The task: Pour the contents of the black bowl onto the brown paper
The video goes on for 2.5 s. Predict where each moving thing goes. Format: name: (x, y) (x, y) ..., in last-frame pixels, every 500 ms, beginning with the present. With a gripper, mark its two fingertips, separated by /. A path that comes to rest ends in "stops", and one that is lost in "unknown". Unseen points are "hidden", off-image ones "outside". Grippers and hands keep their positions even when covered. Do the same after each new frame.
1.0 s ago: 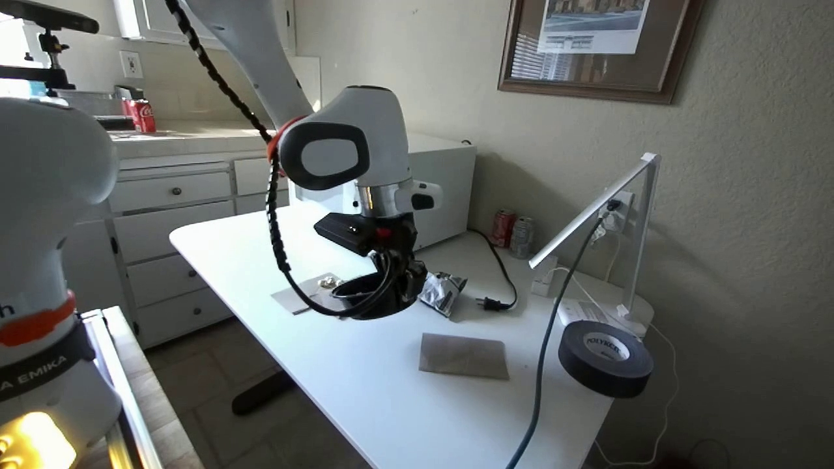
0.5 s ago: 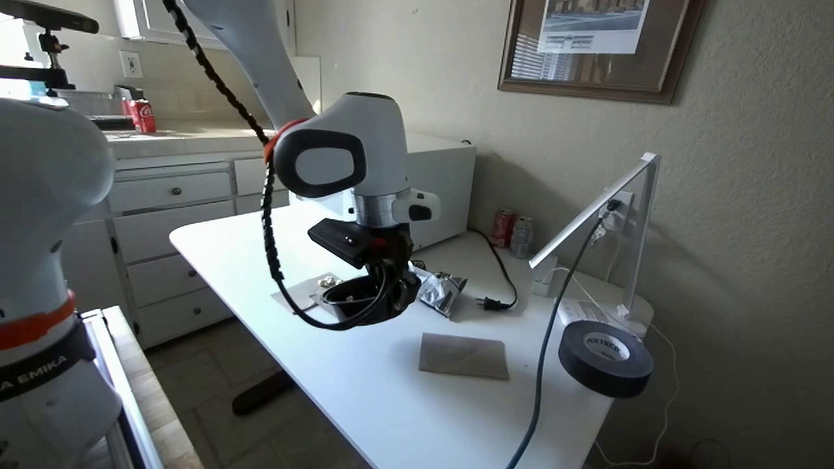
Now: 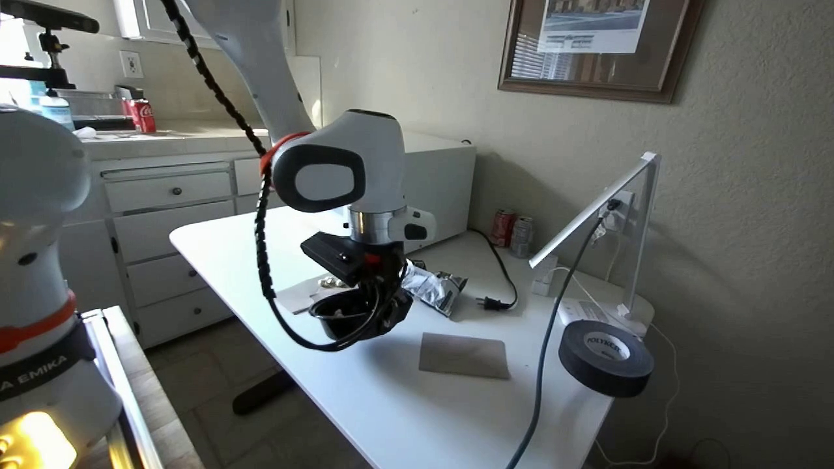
gripper: (385, 332)/(383, 331) (384, 335)/(382, 333) (393, 347)/(385, 340) (431, 338)/(403, 323) (432, 311)/(397, 294) (415, 284)/(383, 268)

